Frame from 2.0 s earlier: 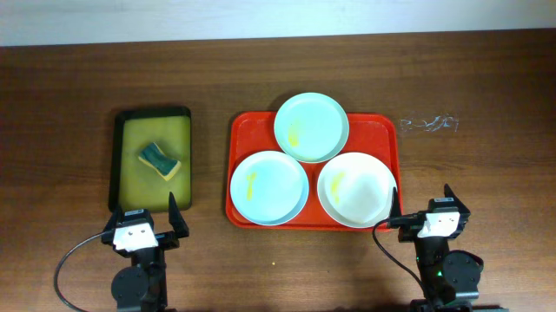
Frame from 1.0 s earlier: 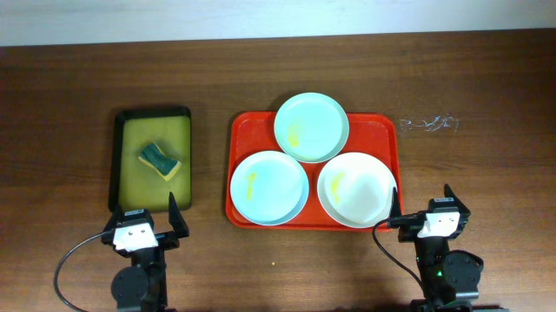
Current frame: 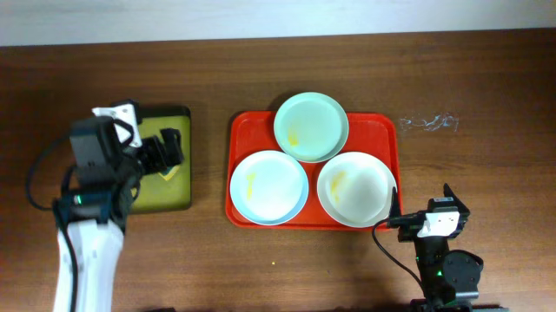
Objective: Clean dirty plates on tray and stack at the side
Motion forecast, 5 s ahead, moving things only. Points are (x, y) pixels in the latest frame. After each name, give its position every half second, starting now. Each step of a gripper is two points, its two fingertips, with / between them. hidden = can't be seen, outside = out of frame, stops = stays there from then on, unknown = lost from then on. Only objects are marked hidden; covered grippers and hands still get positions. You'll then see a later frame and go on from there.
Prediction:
yellow-green sponge: (160, 161) (160, 161) (162, 165) (160, 168) (168, 172) (252, 185) (259, 188) (259, 188) (259, 188) (264, 191) (259, 192)
robot's left gripper: (134, 143)/(179, 134) (131, 161)/(165, 136) (158, 167)/(166, 160) (161, 167)/(161, 167) (167, 166)/(167, 166) (254, 178)/(254, 178) (264, 183)/(264, 183) (263, 185)/(263, 185) (264, 184)/(264, 184) (263, 188)/(263, 188) (243, 174)/(243, 174)
robot's right gripper: (397, 183)/(445, 181) (397, 183)/(445, 181) (397, 183)/(445, 181) (397, 183)/(445, 181) (397, 183)/(445, 181) (397, 183)/(445, 181) (383, 215)/(424, 176) (322, 184)/(344, 184) (301, 187)/(316, 187) (303, 186)/(306, 186) (303, 186)/(304, 186)

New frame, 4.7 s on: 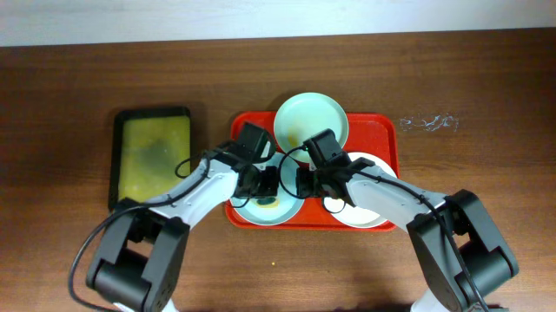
yellow-green sponge: (267, 192) (254, 192) (247, 191) (257, 185) (262, 181) (262, 191) hidden (182, 178) stops
light blue plate: (267, 188) (266, 188) (266, 187) (266, 187) (266, 187) (265, 187) (264, 175) (273, 152) (316, 154) (431, 136) (440, 144)
robot's left gripper: (271, 189)/(271, 189) (248, 178)/(248, 178) (236, 181)/(236, 181) (243, 178)/(243, 178) (238, 172)/(238, 172) (260, 183)/(260, 183) (207, 164)/(207, 164) (176, 174)/(176, 174) (175, 178)/(175, 178) (177, 176)/(177, 176) (177, 173)/(177, 173)
robot's right gripper: (304, 186)/(304, 186) (303, 186)/(304, 186) (303, 187)/(304, 186) (303, 187)/(304, 187) (303, 187)/(304, 187) (302, 187)/(305, 187) (306, 182)/(306, 182) (301, 117)/(301, 116) (310, 125)/(310, 125) (470, 146)/(470, 146) (431, 113)/(466, 133)

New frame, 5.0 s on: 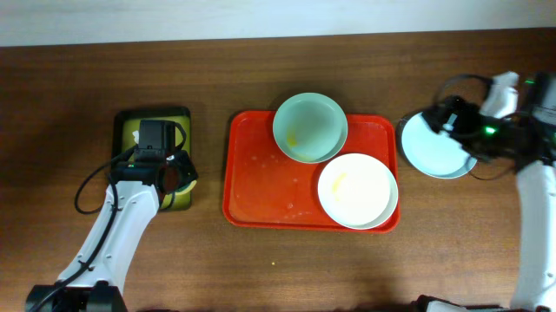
yellow-green sponge: (183, 180) (183, 180) (183, 180) (181, 174) (176, 167) (170, 168) (165, 169) (202, 173) (249, 177) hidden hidden
pale green plate: (311, 127) (310, 127) (290, 149) (270, 178) (273, 182) (273, 182) (274, 181) (271, 179) (267, 177) stops
robot's left gripper: (177, 173)/(177, 173) (178, 174)/(178, 174) (178, 174)/(178, 174) (170, 165)/(170, 165) (153, 161)/(155, 160) (140, 170)/(158, 157) (155, 149)/(155, 149) (174, 148)/(174, 148) (263, 171)/(263, 171) (276, 175)/(276, 175) (232, 169)/(232, 169)
robot's right gripper: (415, 113)/(451, 130) (325, 119)/(353, 122) (326, 133)/(326, 133) (300, 179)/(300, 179) (313, 183)/(313, 183) (299, 170)/(311, 168) (301, 170)/(310, 168) (303, 170)/(306, 170) (304, 176)/(304, 176) stops

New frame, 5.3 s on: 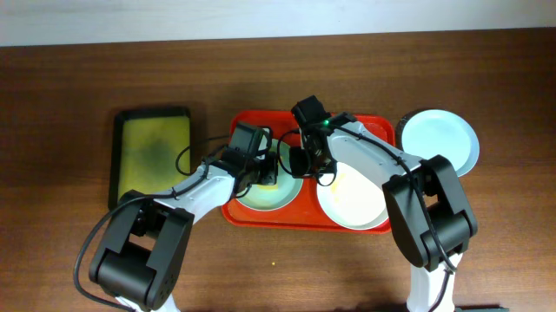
yellow-green sponge: (268, 174) (263, 177) (257, 180) (251, 183) (228, 179) (206, 174) (188, 171) stops
pale green plate: (266, 174) (266, 174) (266, 174) (266, 173) (269, 166) (271, 158) (289, 144) (295, 146) (345, 118) (386, 127) (437, 140)
robot's left gripper: (271, 167)/(271, 167) (256, 172)/(256, 172) (263, 154)/(263, 154) (246, 176)/(246, 176) (264, 172)/(264, 172) (210, 147)/(210, 147) (183, 160)/(183, 160) stops
robot's right gripper: (302, 175)/(302, 175) (302, 175)/(302, 175) (302, 174)/(302, 174) (302, 175)/(302, 175) (302, 175)/(303, 175) (302, 177)/(302, 177) (300, 125)/(300, 125) (308, 125)/(308, 125) (361, 109)/(361, 109) (433, 121)/(434, 122) (485, 151)/(493, 157)

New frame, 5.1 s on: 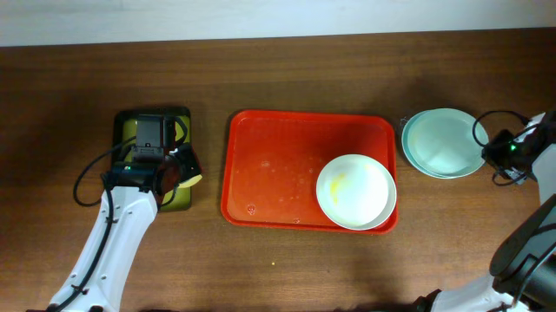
yellow-green sponge: (188, 172) (188, 174) (188, 175) (188, 175) (188, 175) (188, 175) (188, 174) (188, 172) (175, 163) (167, 163) (173, 165)
white plate: (356, 192) (356, 192) (356, 192) (356, 192) (356, 192) (346, 187) (332, 180) (319, 169) (292, 180) (282, 183) (279, 183)
robot's left gripper: (183, 162)/(183, 162) (183, 163)/(183, 163) (183, 163)/(183, 163) (183, 165)/(183, 165) (183, 165)/(183, 165) (183, 165)/(183, 165) (183, 165)/(183, 165) (183, 164)/(183, 164) (174, 151)/(174, 151) (157, 161)/(157, 161) (155, 153)/(155, 153)
robot's right gripper: (478, 148)/(487, 154) (490, 157)/(490, 157) (364, 149)/(390, 153) (336, 171)/(362, 174) (382, 193)/(409, 201) (378, 205)/(394, 211) (360, 192)/(378, 196) (358, 181)/(358, 181) (324, 177)/(324, 177) (316, 182)/(316, 182) (315, 180)/(315, 180)

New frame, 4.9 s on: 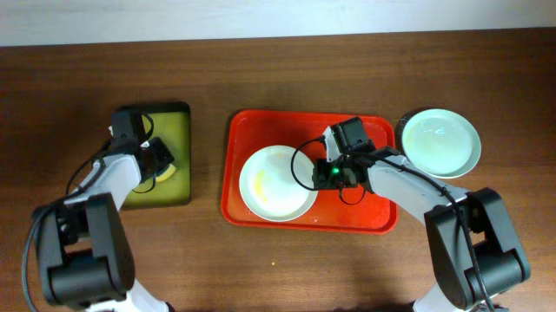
yellow-green sponge: (162, 166) (220, 163) (255, 171) (269, 183) (277, 178) (282, 178) hidden hidden hidden (279, 166) (274, 166)
white plate: (279, 183) (277, 183) (278, 182) (281, 181) (283, 178) stops
robot's left gripper: (157, 160)/(157, 160) (223, 150)/(223, 150) (254, 164)/(254, 164) (272, 177)/(272, 177) (280, 172)/(283, 172) (287, 170)/(287, 170) (283, 163)/(283, 163) (267, 163)/(267, 163) (249, 171)/(249, 171) (285, 154)/(285, 154) (253, 155)/(253, 155)

